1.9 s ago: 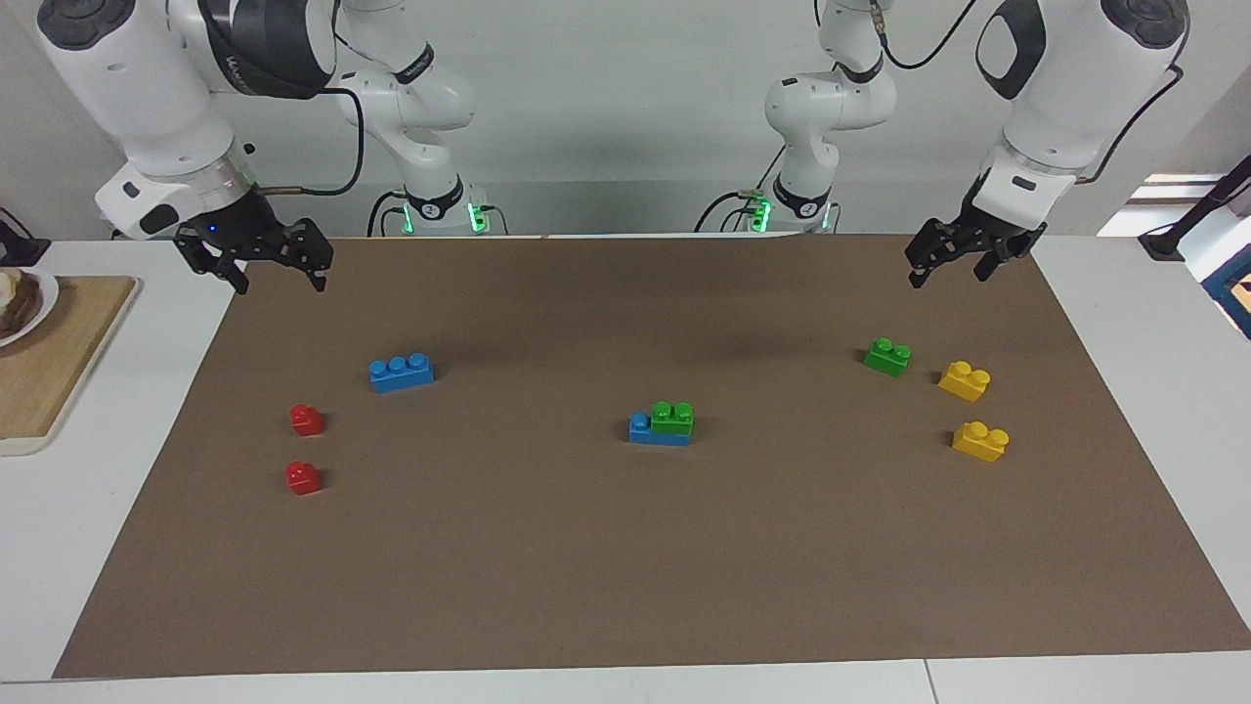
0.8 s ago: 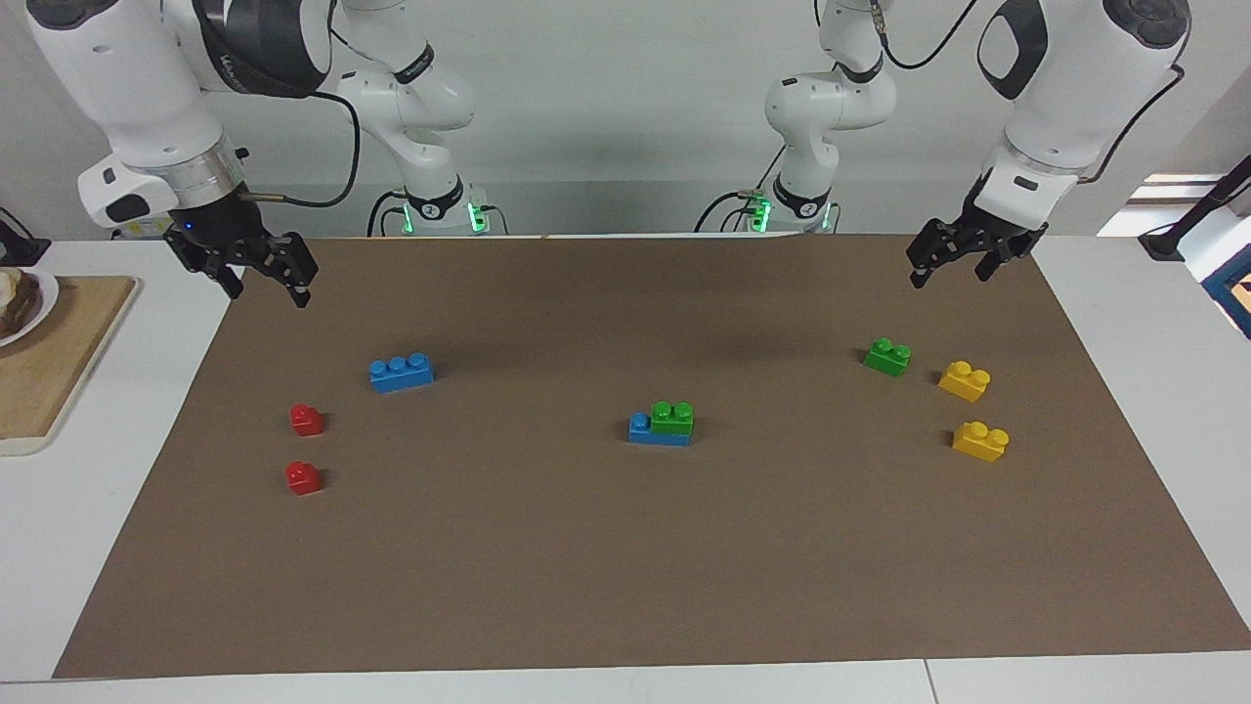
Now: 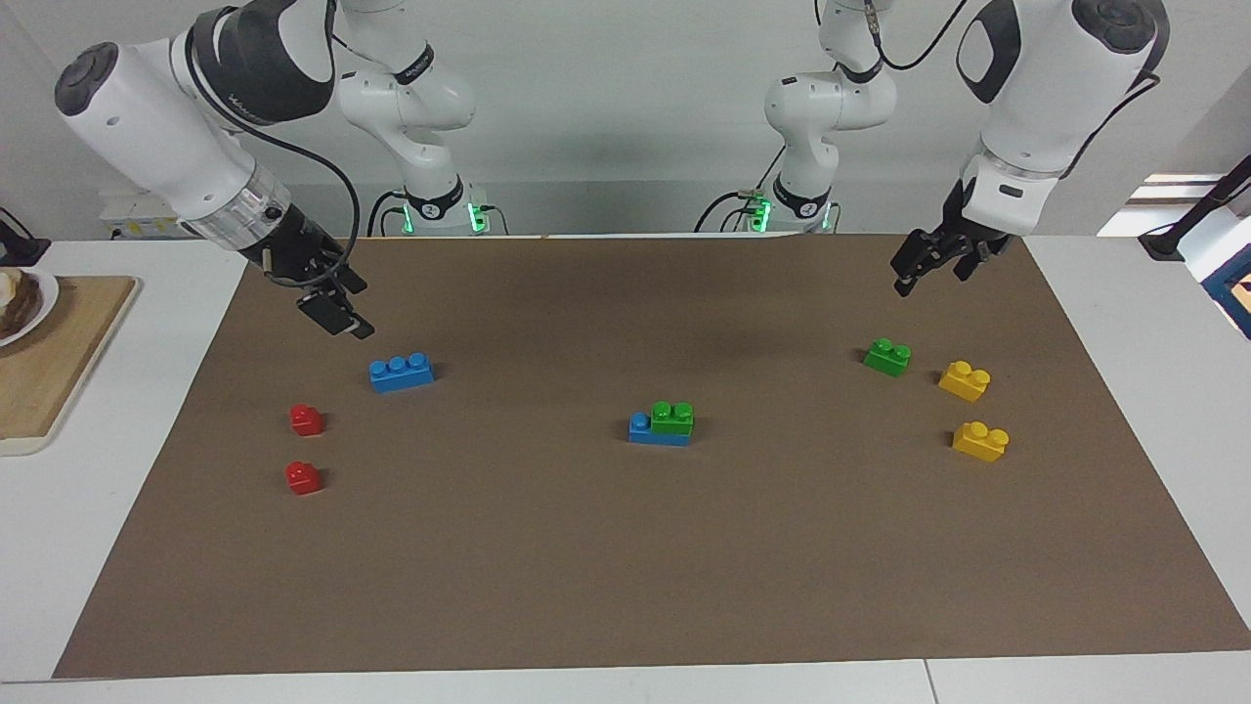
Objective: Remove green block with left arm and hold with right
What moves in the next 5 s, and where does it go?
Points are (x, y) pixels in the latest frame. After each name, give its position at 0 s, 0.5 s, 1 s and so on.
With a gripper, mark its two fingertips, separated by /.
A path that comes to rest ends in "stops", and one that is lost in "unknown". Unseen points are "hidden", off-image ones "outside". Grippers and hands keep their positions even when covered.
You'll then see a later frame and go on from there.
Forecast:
robot's left gripper: (905, 290)/(959, 275) (838, 306)/(865, 270) (783, 315)/(793, 273) (734, 362)/(734, 316) (719, 407)/(710, 357) (704, 438)/(690, 389) (700, 449)/(684, 401) stops
robot's right gripper: (363, 293)/(369, 334) (445, 324)/(444, 371) (516, 349)/(519, 395) (566, 358)/(569, 403) (591, 369)/(593, 412) (615, 386)/(616, 428) (620, 395)/(622, 437) (633, 406)/(637, 449) (638, 411)/(643, 453) stops

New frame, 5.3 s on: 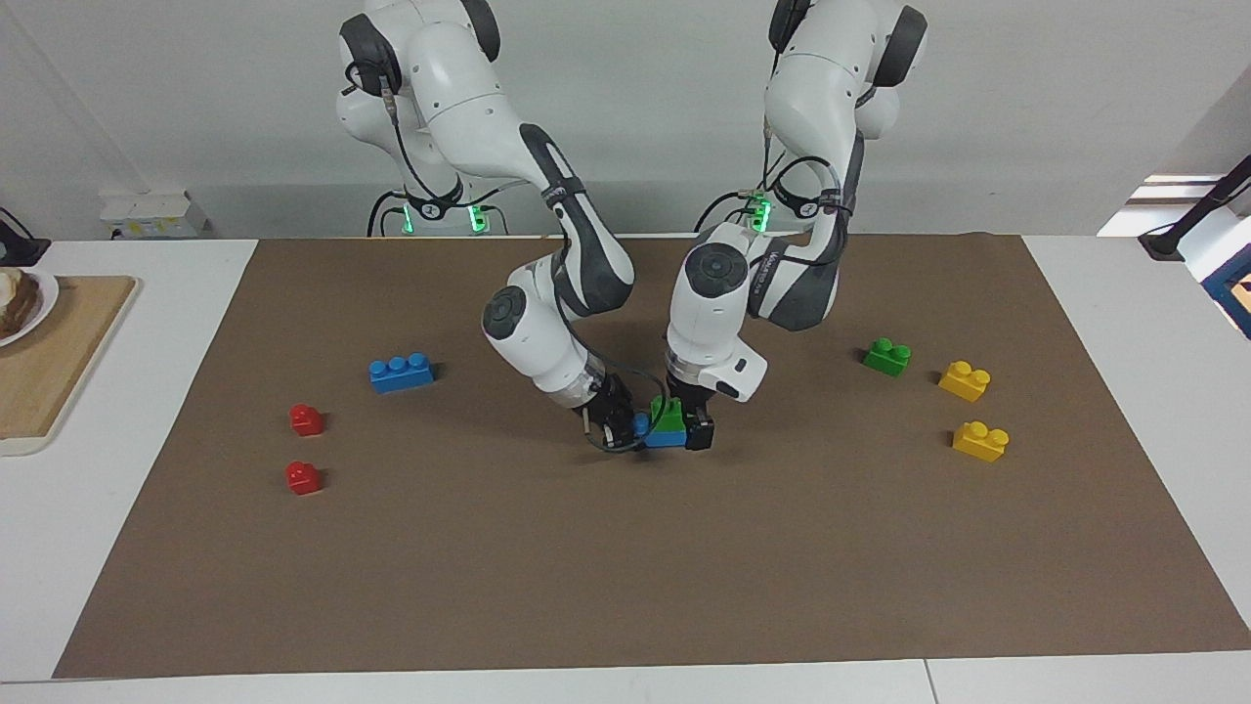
green block: (670, 417) (670, 416) (677, 411) (719, 397) (797, 393) (869, 408) (923, 415) (912, 429) (915, 436) stops
long blue block: (661, 430) (661, 431) (661, 432) (657, 434) (613, 439) (491, 442) (383, 415) (387, 431) (399, 440) stops
robot's left gripper: (693, 447)/(678, 400) (692, 446)/(677, 401) (684, 428)/(679, 410) (724, 407)/(718, 389) (815, 412)/(815, 393) (900, 428)/(905, 412) (928, 432)/(936, 418) (920, 448)/(926, 434) (924, 453)/(927, 438) (917, 460)/(926, 423) (938, 423)/(953, 382)
robot's right gripper: (639, 431)/(641, 449) (642, 432)/(644, 448) (641, 433)/(643, 450) (641, 433)/(643, 450) (591, 444)/(593, 463) (400, 442)/(401, 462) (368, 421)/(369, 439) (371, 433)/(370, 451) (383, 442)/(382, 460) (383, 440)/(382, 461) (366, 419)/(364, 467)

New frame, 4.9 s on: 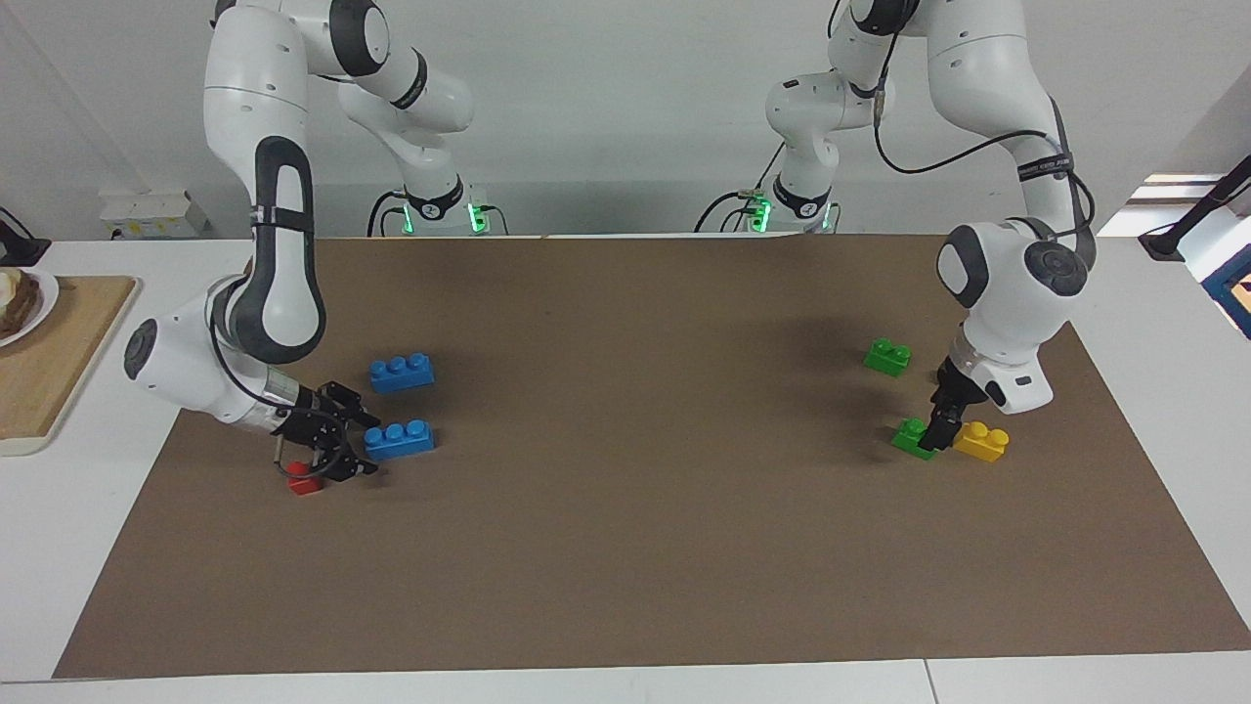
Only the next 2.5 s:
robot's left gripper: (934, 437)/(945, 396) (945, 363)/(989, 339) (932, 309)/(991, 297) (932, 291)/(993, 282) (928, 279)/(990, 273) (928, 276)/(990, 271)
robot's right gripper: (372, 424)/(370, 471) (342, 395)/(342, 444) (295, 356)/(315, 397) (263, 312)/(326, 321) (266, 298)/(335, 297) (260, 294)/(332, 293)

